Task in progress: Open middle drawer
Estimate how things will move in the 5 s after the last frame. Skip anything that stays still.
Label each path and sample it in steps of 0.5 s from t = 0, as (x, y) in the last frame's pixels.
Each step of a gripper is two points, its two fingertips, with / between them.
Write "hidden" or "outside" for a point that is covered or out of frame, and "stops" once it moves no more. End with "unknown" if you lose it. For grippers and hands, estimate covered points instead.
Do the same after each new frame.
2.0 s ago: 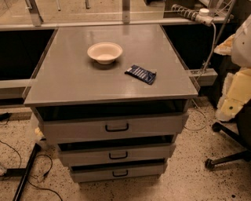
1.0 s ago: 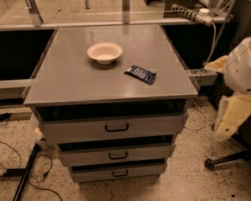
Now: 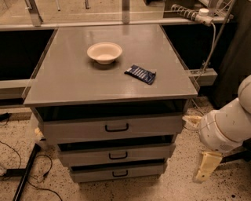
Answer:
robot gripper: (183, 118)/(197, 181) (178, 119)/(191, 182) (163, 126)/(175, 185) (157, 131)/(166, 187) (155, 136)/(162, 189) (155, 136)/(162, 188) (155, 135)/(161, 184) (155, 136)/(159, 181) (153, 137)/(158, 180) (149, 137)/(155, 180) (148, 136)/(153, 176)

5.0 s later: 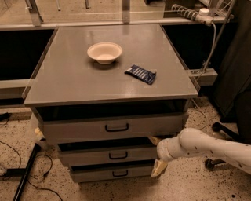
gray drawer with black handle: (117, 152) (117, 152) (117, 152) (117, 152) (117, 152) (117, 153) (117, 154) (117, 156) stops
robot gripper: (148, 136)/(153, 176) (151, 136)/(154, 175) (151, 136)/(153, 174) (150, 136)/(152, 173) (150, 137)/(150, 173) (148, 141)/(148, 165) (147, 144)/(146, 157) (147, 147)/(146, 160) (147, 147)/(147, 160) (147, 147)/(147, 161) (147, 146)/(147, 168)

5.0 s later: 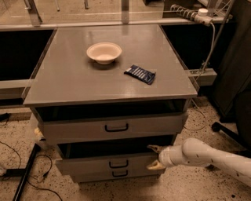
gray drawer with black handle: (116, 157) (117, 159) (117, 162) (117, 163) (117, 163) (117, 163) (117, 164) (117, 165) stops
robot gripper: (147, 146)/(147, 168) (148, 153)/(149, 165) (150, 157)/(150, 169) (150, 158)/(150, 171) (150, 158)/(150, 170) (152, 158)/(152, 172) (156, 158)/(155, 177) (156, 163)/(155, 179) (155, 168)/(155, 180) (155, 169)/(155, 180) (155, 170)/(154, 181)

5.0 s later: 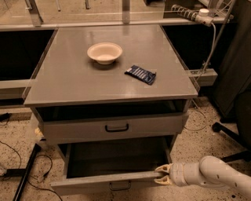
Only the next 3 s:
gray drawer with black handle: (117, 167) (117, 168) (117, 169) (117, 172) (117, 174) stops
robot gripper: (155, 170)/(154, 181) (155, 169)/(157, 189) (155, 171)/(155, 185) (158, 179)/(157, 191) (159, 183)/(158, 194) (159, 184)/(159, 195) (159, 185)/(160, 196)

